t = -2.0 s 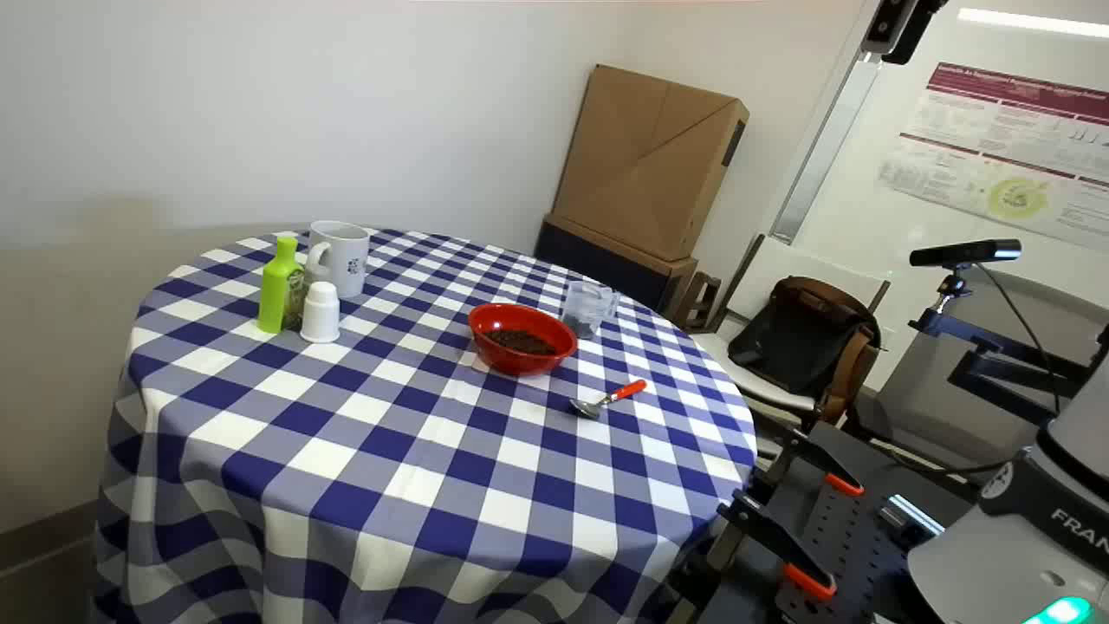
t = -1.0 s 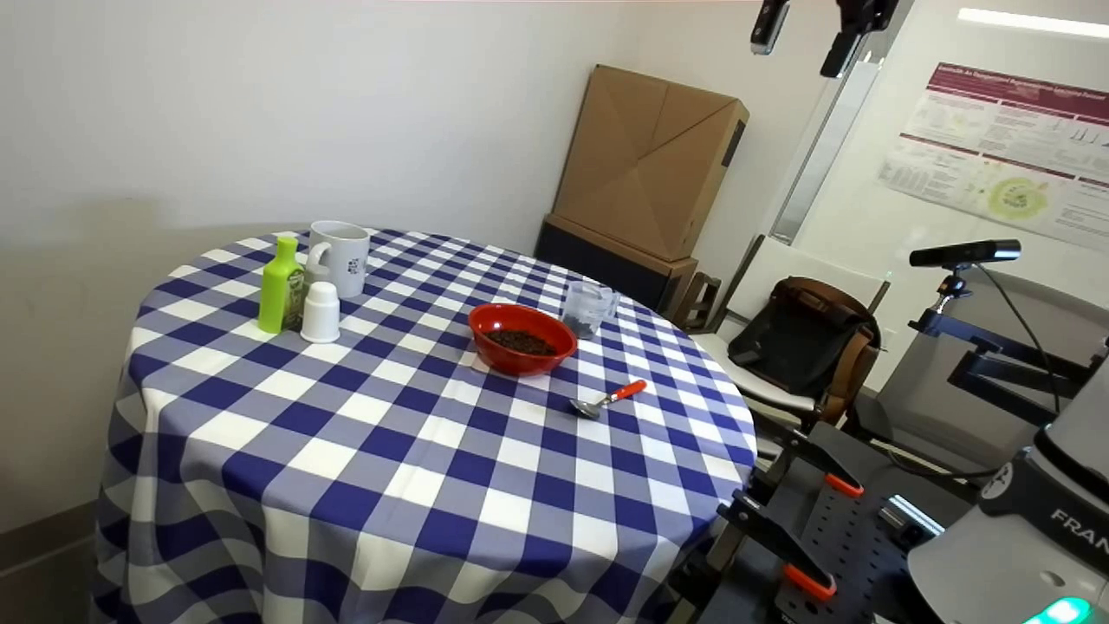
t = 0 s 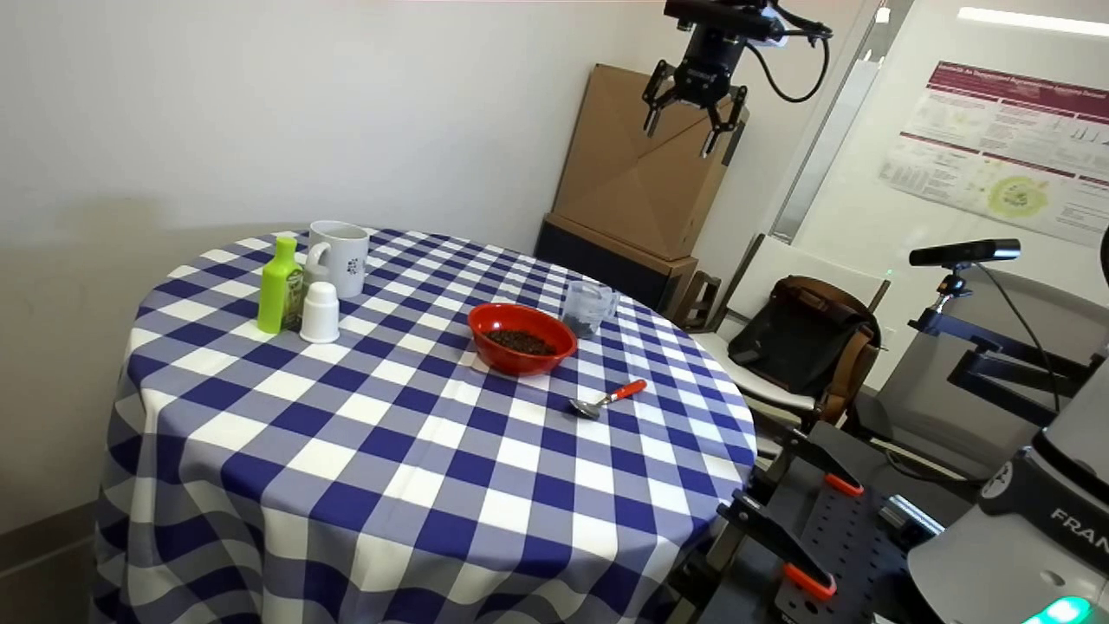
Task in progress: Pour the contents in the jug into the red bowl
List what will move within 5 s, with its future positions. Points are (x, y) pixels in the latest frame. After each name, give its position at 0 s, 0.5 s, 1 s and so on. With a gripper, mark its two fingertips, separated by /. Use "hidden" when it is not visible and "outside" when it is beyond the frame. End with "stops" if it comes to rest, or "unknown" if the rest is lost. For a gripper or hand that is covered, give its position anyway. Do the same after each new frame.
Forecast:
clear plastic measuring jug: (589, 307) (589, 307) (589, 307) (589, 307) (589, 307) (589, 307) (588, 306) (585, 305) (582, 304) (579, 300) (575, 270)
gripper: (701, 156)/(651, 137) (668, 194)/(633, 174) (642, 233)/(625, 212) (629, 253)/(626, 235) (629, 258)/(624, 243) (631, 260)/(613, 244) (637, 273)/(615, 258) (630, 290)/(607, 274) (613, 295)/(598, 285) (608, 293)/(601, 288) (602, 256)/(592, 251)

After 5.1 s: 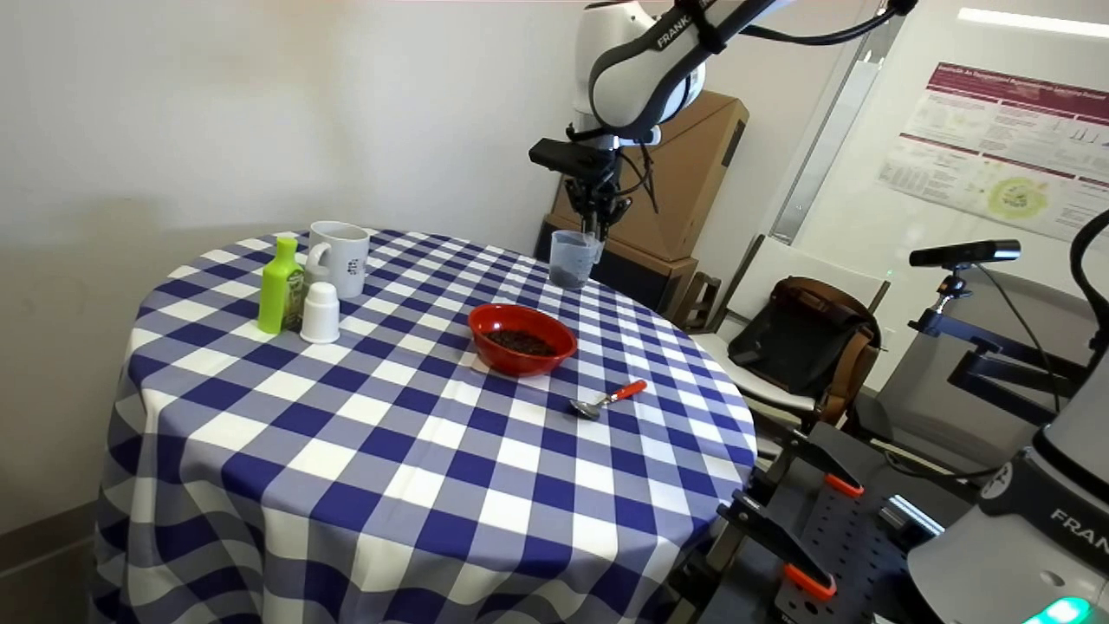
clear plastic measuring jug: (574, 258) (572, 219) (579, 217) (584, 218) hidden hidden hidden hidden hidden (575, 107) (576, 104)
gripper: (599, 239)/(588, 234) (597, 192)/(584, 185) (605, 179)/(591, 170) (609, 175)/(593, 168) (602, 163)/(586, 155) (591, 145)/(574, 139) (582, 115)/(564, 109) (580, 112)/(562, 106) (577, 106)/(558, 100) stops

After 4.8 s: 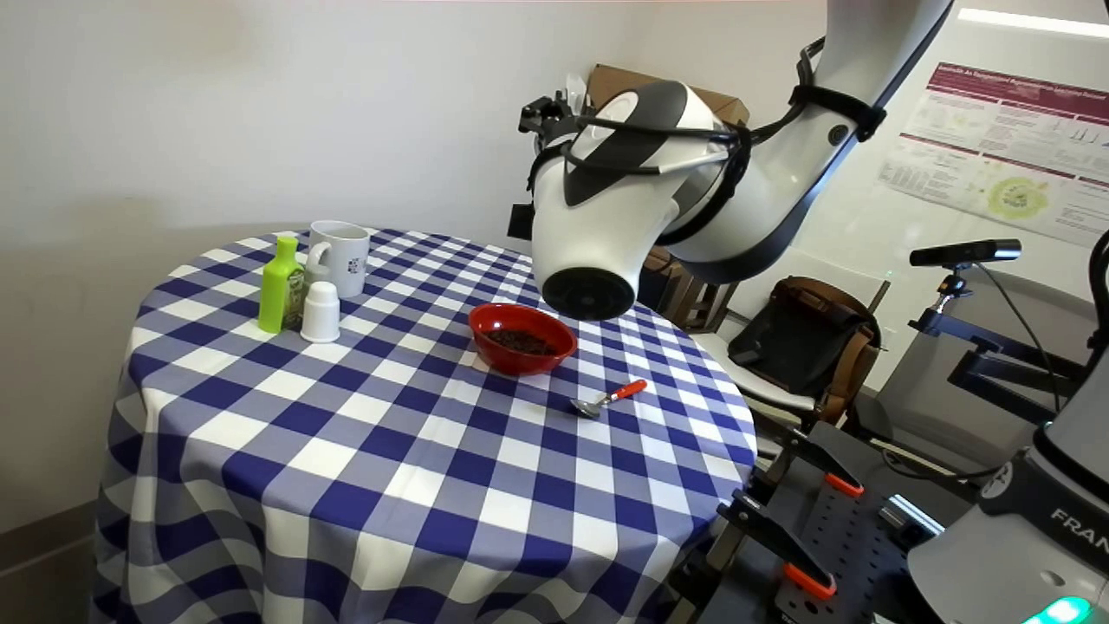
clear plastic measuring jug: (574, 104) (578, 104) (582, 106) (586, 106) (589, 105) (587, 99) (584, 93) (583, 88) (584, 86) (588, 84) (601, 97)
gripper: (577, 98)/(558, 92) (582, 101)/(563, 96) (585, 106)/(566, 101) (589, 108)/(570, 104) (593, 107)/(574, 104) (592, 102)/(573, 99) (589, 95)/(570, 91) (587, 91)/(567, 88) (589, 89)/(569, 85) (593, 87)/(574, 83) (608, 99)/(588, 95)

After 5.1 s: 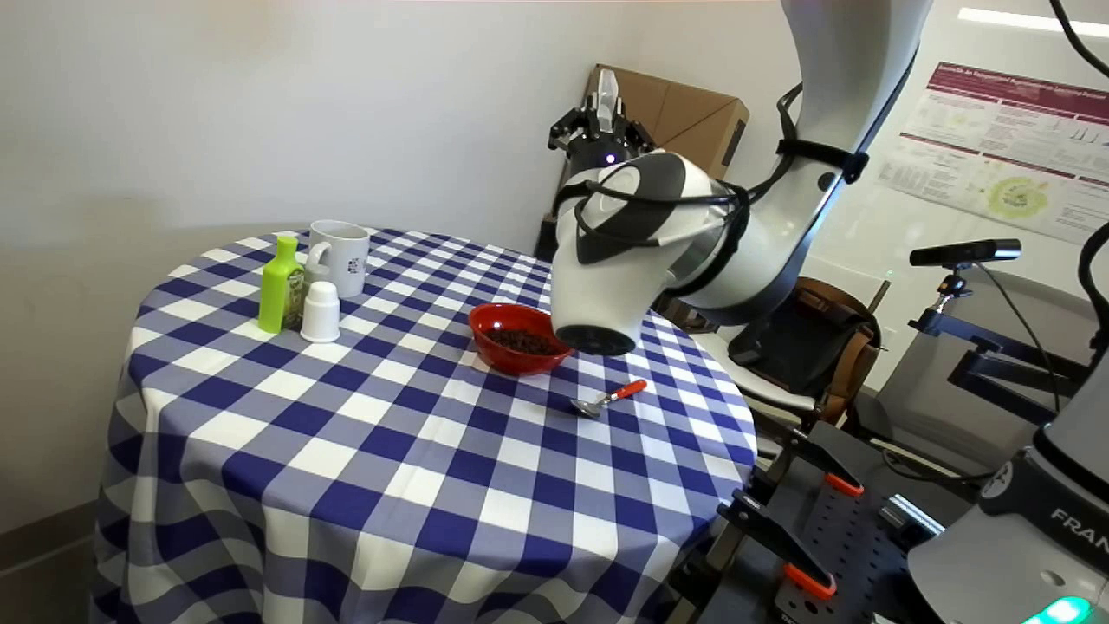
clear plastic measuring jug: (603, 99) hidden (620, 182) (640, 182) (658, 218) (638, 257) (606, 270) (608, 280) (617, 299) (622, 315) (622, 315)
gripper: (609, 101)/(590, 96) (623, 121)/(606, 115) (632, 151)/(617, 143) (665, 145)/(653, 138) (690, 195)/(679, 189) (677, 245)/(670, 241) (640, 270)/(637, 266) (643, 280)/(641, 276) (655, 298)/(652, 293) (656, 311)/(653, 304) (644, 269)/(641, 255)

